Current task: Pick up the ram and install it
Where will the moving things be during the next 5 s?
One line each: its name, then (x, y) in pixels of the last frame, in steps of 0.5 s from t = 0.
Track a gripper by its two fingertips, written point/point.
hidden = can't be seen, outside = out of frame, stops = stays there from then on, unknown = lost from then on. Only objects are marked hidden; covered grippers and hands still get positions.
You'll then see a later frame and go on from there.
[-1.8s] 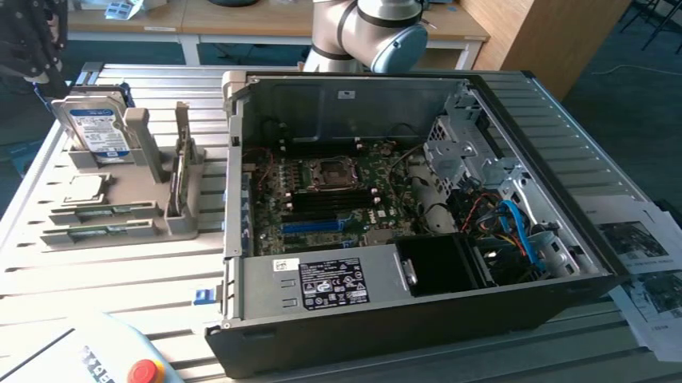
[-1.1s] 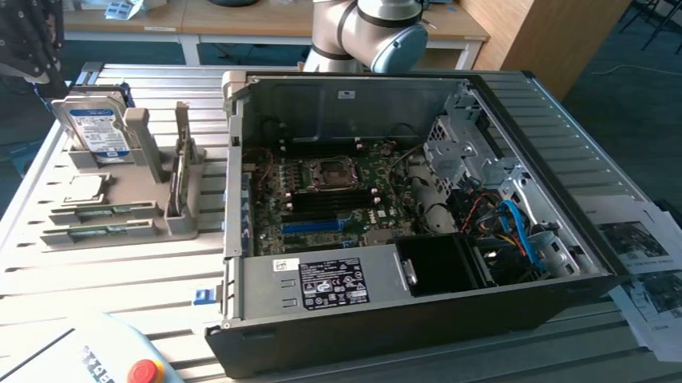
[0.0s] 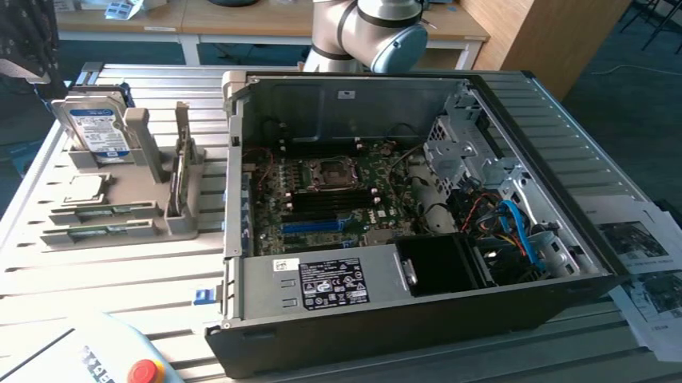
gripper: (79, 99)/(79, 99) (79, 99)/(78, 99) (79, 99)/(79, 99) (79, 100)/(79, 100) (81, 106)/(81, 106) (84, 112)/(84, 112) (87, 119)/(87, 119) (89, 125)/(89, 125) (92, 131)/(92, 131) stops

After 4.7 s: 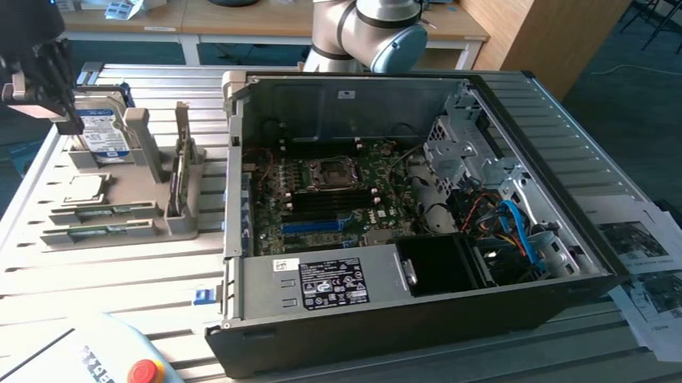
gripper: (93, 133)/(93, 133) (93, 134)/(93, 134) (89, 138)/(89, 138) (86, 142)/(86, 142) (86, 142)/(86, 142) (88, 148)/(88, 148) (90, 155)/(90, 155) (91, 160)/(91, 160) stops

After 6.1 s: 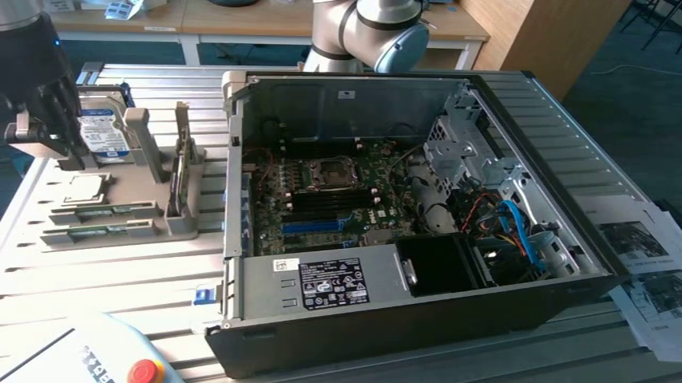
gripper: (96, 158)/(89, 168) (99, 163)/(92, 173) (101, 168)/(95, 178) (103, 171)/(97, 181) (104, 174)/(98, 184) (105, 175)/(99, 185) (104, 176)/(98, 186) (102, 178)/(96, 189) (101, 180)/(95, 190) stops

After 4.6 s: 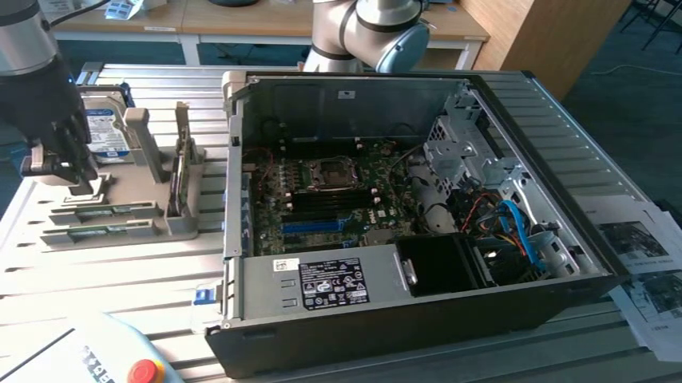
gripper: (102, 181)/(96, 192) (103, 185)/(97, 196) (105, 189)/(99, 199) (105, 190)/(99, 201) (106, 190)/(100, 201) (108, 191)/(102, 202) (111, 192)/(105, 203) stops

